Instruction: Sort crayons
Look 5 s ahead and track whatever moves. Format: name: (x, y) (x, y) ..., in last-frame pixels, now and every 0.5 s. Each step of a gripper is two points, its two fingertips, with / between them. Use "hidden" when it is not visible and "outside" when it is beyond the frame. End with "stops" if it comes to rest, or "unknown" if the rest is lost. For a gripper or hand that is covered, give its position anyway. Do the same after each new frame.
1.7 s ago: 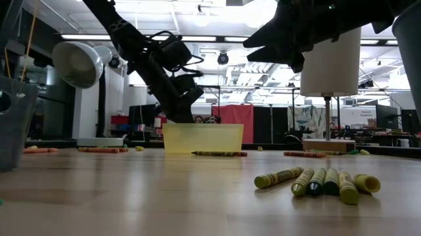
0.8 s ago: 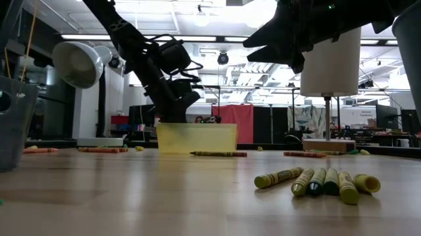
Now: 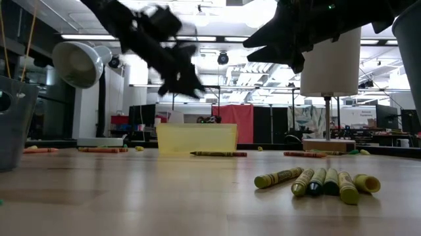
robot's left gripper: (200, 97)/(205, 92) (168, 33)/(162, 21) (152, 21)/(145, 10) stops
robot's right gripper: (244, 46)/(247, 58) (244, 46)/(247, 58) (233, 53)/(236, 63) (223, 74)/(227, 82) (221, 56)/(221, 68) (193, 111)/(198, 114) (220, 146)/(227, 141) (217, 151)/(225, 147) (218, 153)/(226, 149) (220, 157)/(228, 155) (202, 138)/(209, 136)

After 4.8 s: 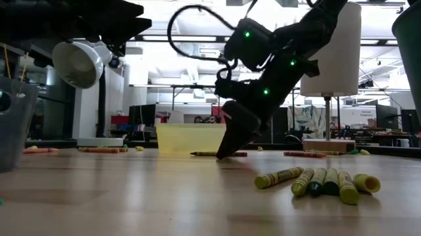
olive green crayon: (212, 153) (212, 153) (212, 154) (211, 154) (209, 155) (209, 155) (229, 105) (224, 56) (190, 30) (180, 1) (184, 0)
robot's left gripper: (152, 23)/(145, 12) (152, 24)/(145, 13) (152, 27)/(145, 16) (152, 27)/(145, 17) (151, 30)/(144, 19) (151, 30)/(144, 19) (150, 38)/(143, 29) (156, 44)/(153, 37) (167, 48)/(163, 40) (181, 28)/(177, 17) (187, 4)/outside
robot's right gripper: (217, 157)/(223, 155) (202, 144)/(209, 141) (198, 148)/(206, 144) (202, 157)/(210, 153) (200, 165)/(205, 161) (201, 160)/(201, 160) (208, 106)/(208, 106) (219, 45)/(219, 45) (183, 29)/(183, 29) outside outside

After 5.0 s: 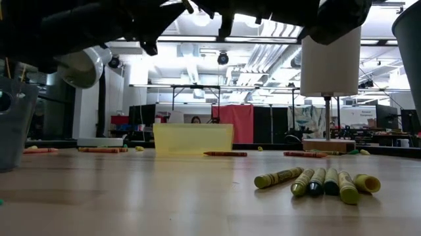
olive green crayon: (184, 0) (188, 0) (188, 0) (172, 20) (189, 75) hidden hidden hidden hidden hidden hidden
robot's left gripper: (187, 4)/outside outside (196, 0)/outside (185, 38)/(185, 37) (193, 92)/(193, 92) (190, 116)/(190, 116) (187, 143)/(187, 143) (184, 137)/(189, 135) (183, 61)/(186, 55) (139, 33)/(136, 21) (131, 16)/(125, 4)
robot's right gripper: outside outside outside outside outside outside outside outside (217, 1)/(231, 5) (191, 32)/(201, 43) (236, 65)/(229, 77)

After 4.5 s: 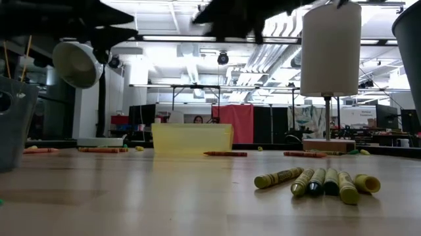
yellow crayon: (279, 178) (279, 178) (279, 178) (279, 178) (279, 178) (274, 176) (250, 164) (244, 119) (244, 75) (242, 43) hidden
yellow crayon: (302, 182) (302, 182) (302, 182) (302, 182) (305, 182) (309, 183) stops
yellow crayon: (348, 188) (348, 188) (348, 188) (348, 188) (352, 189) (356, 189) stops
short yellow crayon: (367, 184) (367, 184) (367, 184) (367, 184) (370, 184) (374, 184) stops
robot's left gripper: (139, 33)/(136, 21) (131, 16)/(125, 4) (130, 18)/(123, 5) (130, 18)/(124, 6) (130, 18)/(124, 6) (130, 18)/(124, 6) (130, 15)/(123, 2) (127, 11)/outside (126, 16)/(118, 5) (128, 31)/(122, 22) (128, 33)/(122, 24)
robot's right gripper: (191, 32)/(201, 43) (236, 65)/(229, 77) (287, 132)/(251, 127) (273, 163)/(244, 155) (287, 166)/(252, 159) (280, 185)/(254, 176) (253, 179)/(252, 179) (224, 116)/(224, 116) (247, 69)/(247, 69) (235, 50)/(235, 50) outside

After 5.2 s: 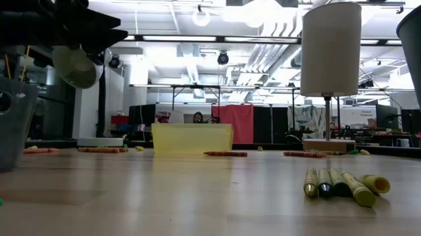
red crayon: (303, 154) (303, 154) (303, 154) (303, 154) (303, 154) (303, 154) (302, 154) (301, 155) (299, 155) (252, 99) (207, 58)
robot's left gripper: (128, 34)/(122, 24) (128, 24)/(122, 14) (128, 18)/(122, 8) (128, 18)/(122, 8) (128, 18)/(122, 8) (128, 15)/(121, 5) (128, 15)/(121, 4) (128, 15)/(121, 4) (128, 15)/(121, 4) (130, 20)/(124, 10) (145, 26)/(141, 18)
robot's right gripper: outside outside outside outside (372, 20)/(373, 33) (304, 134)/(314, 131) (295, 150)/(305, 148) (302, 157)/(308, 156) (304, 158)/(304, 158) (250, 99)/(250, 99) (207, 63)/(207, 63)

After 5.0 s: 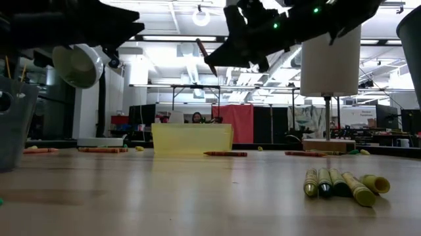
red crayon: (207, 58) (206, 63) (206, 68) (205, 72) (206, 75) (206, 78) (207, 80) (209, 84) (209, 87) hidden hidden
robot's left gripper: (145, 26)/(141, 18) (147, 36)/(146, 34) (159, 37)/(159, 38) (159, 45)/(158, 43) (159, 45)/(159, 44) (159, 47)/(158, 46) (159, 47)/(158, 46) (158, 51)/(159, 50) (158, 47)/(159, 47) (158, 55)/(158, 50) (156, 45)/(156, 36)
robot's right gripper: (207, 63)/(207, 63) (204, 73)/(204, 73) (206, 75)/(206, 75) (206, 77)/(206, 77) (207, 82)/(207, 82) (207, 82)/(207, 82) (208, 84)/(208, 84) (210, 89)/(210, 89) (210, 90)/(210, 90) (251, 50)/(251, 50) outside

